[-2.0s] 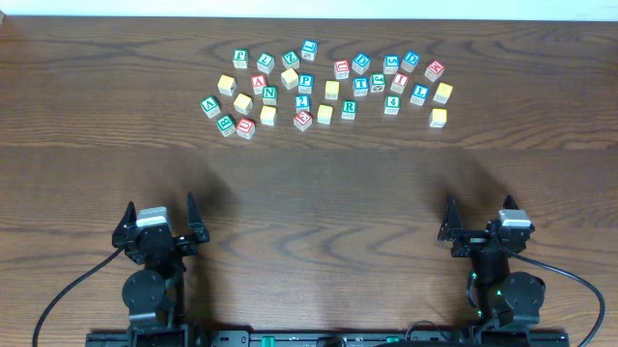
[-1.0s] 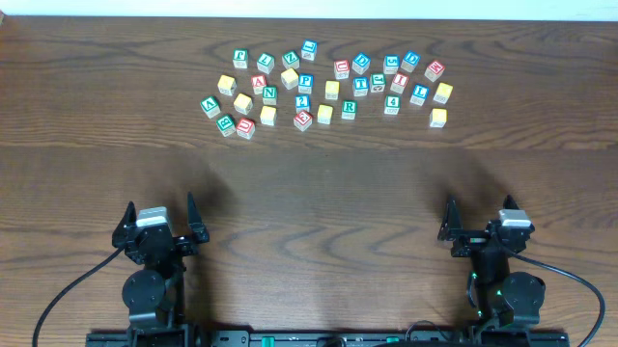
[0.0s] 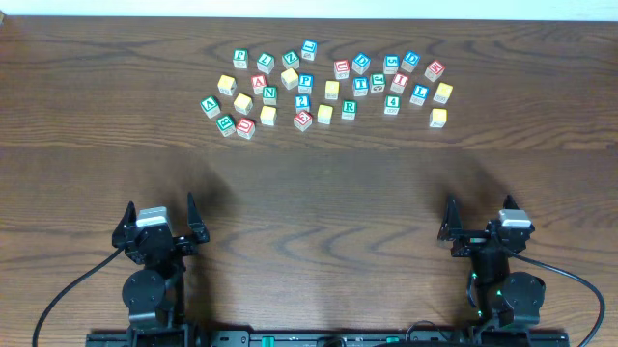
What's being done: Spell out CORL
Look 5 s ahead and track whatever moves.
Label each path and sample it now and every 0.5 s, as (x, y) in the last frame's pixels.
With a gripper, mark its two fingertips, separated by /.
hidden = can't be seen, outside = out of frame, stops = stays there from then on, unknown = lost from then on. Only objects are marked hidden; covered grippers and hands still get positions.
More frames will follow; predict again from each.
robot's left gripper: (134, 204)/(187, 195) (134, 204)/(187, 195) (134, 204)/(187, 195) (138, 203)/(190, 195) (140, 173)/(195, 170) (147, 123)/(201, 120) (148, 112)/(201, 110) (128, 67)/(185, 65) (129, 72)/(185, 67) (132, 82)/(188, 77) (135, 91)/(189, 84)
robot's right gripper: (451, 196)/(504, 196) (451, 196)/(504, 196) (451, 196)/(504, 196) (451, 196)/(504, 196) (451, 196)/(504, 196) (451, 196)/(504, 196) (451, 195)/(504, 196) (432, 201)/(481, 196) (442, 112)/(495, 106) (422, 36)/(467, 35) (370, 58)/(408, 56)

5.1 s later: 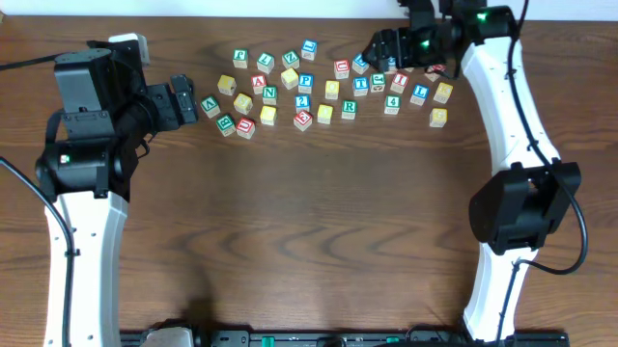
robot's left gripper: (135, 91)/(189, 84) (137, 95)/(191, 88) (145, 100)/(197, 92) (215, 78)/(255, 76) (248, 100)/(273, 101) (256, 109)/(279, 110) (260, 114)/(277, 115) (263, 112)/(273, 112) (247, 98)/(259, 98) (275, 155)/(287, 156) (292, 162)/(303, 162)
robot's right gripper: (362, 57)/(401, 53) (312, 73)/(343, 71) (312, 85)/(338, 85) (369, 79)/(399, 84) (388, 81)/(421, 88) (388, 82)/(422, 89) (388, 81)/(425, 88) stops

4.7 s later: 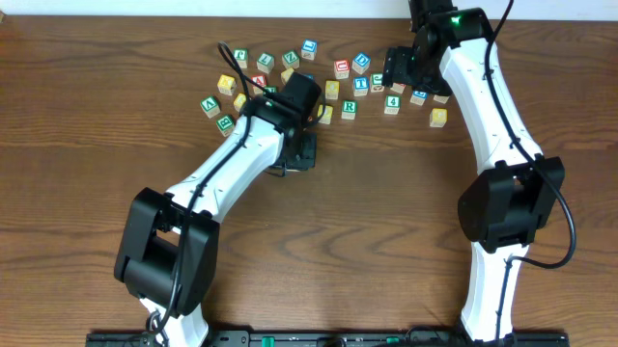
robot's left gripper: (288, 158)/(299, 159) (294, 160)/(305, 159) (295, 165)/(305, 165) (297, 166)/(308, 166) (300, 168)/(311, 169) (293, 163)/(306, 164) (290, 163)/(309, 165) (292, 166)/(308, 167) stops

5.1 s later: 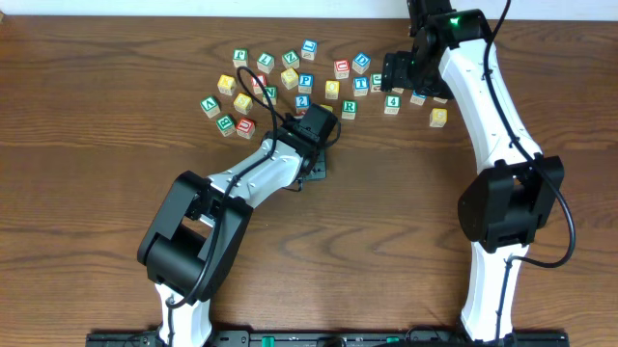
yellow O block: (324, 114) (324, 114) (324, 114) (324, 114) (324, 114) (324, 114) (324, 114) (324, 114) (326, 116) (339, 120) (338, 151)
robot's left gripper: (294, 167)/(308, 167) (289, 165)/(313, 167) (277, 133)/(310, 134) (140, 86)/(189, 72) (126, 95)/(180, 76) (126, 99)/(181, 80) stops
robot's right gripper: (388, 86)/(431, 92) (388, 86)/(431, 92) (386, 86)/(433, 93) (369, 64)/(410, 67) (319, 68)/(359, 71) (322, 82)/(345, 85) (313, 103)/(334, 106) (317, 110)/(331, 112) (323, 113)/(332, 114) (333, 118)/(342, 118) (332, 150)/(341, 150)

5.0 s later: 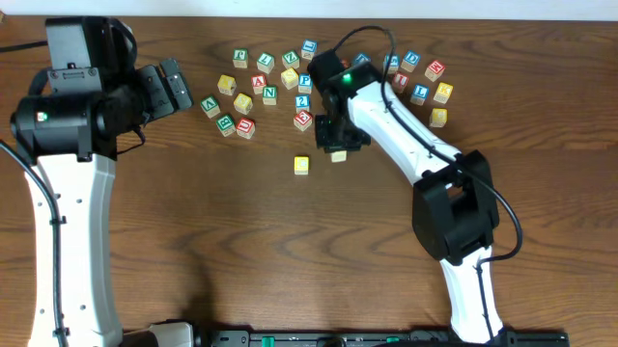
yellow O block: (338, 151) (327, 162) (322, 165) (321, 164) (324, 170) (324, 170) (321, 165) stops
robot's right gripper: (332, 150)/(341, 150) (321, 161)/(330, 161) (317, 162)/(328, 162) (314, 162)/(330, 161) (317, 161)/(328, 161) (318, 161)/(327, 161) (315, 154)/(324, 155) (311, 153)/(327, 155) (322, 132)/(337, 134) (370, 83)/(391, 85) (397, 72)/(418, 77)

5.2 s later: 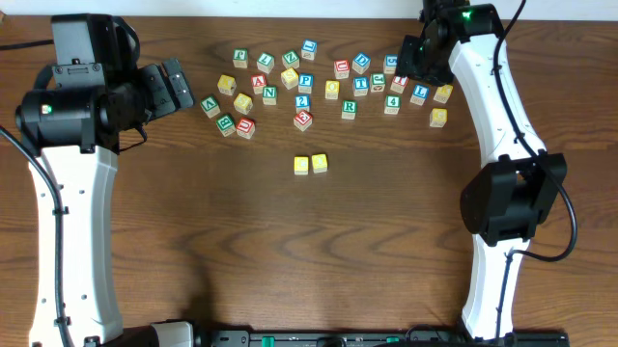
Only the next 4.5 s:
robot's right gripper: (399, 70)/(420, 76) (408, 69)/(430, 77) (407, 76)/(429, 84) (408, 78)/(432, 86) (412, 83)/(435, 92) (416, 80)/(439, 90) (414, 89)/(435, 98) (416, 91)/(429, 97) (415, 92)/(430, 99) (415, 94)/(433, 101)

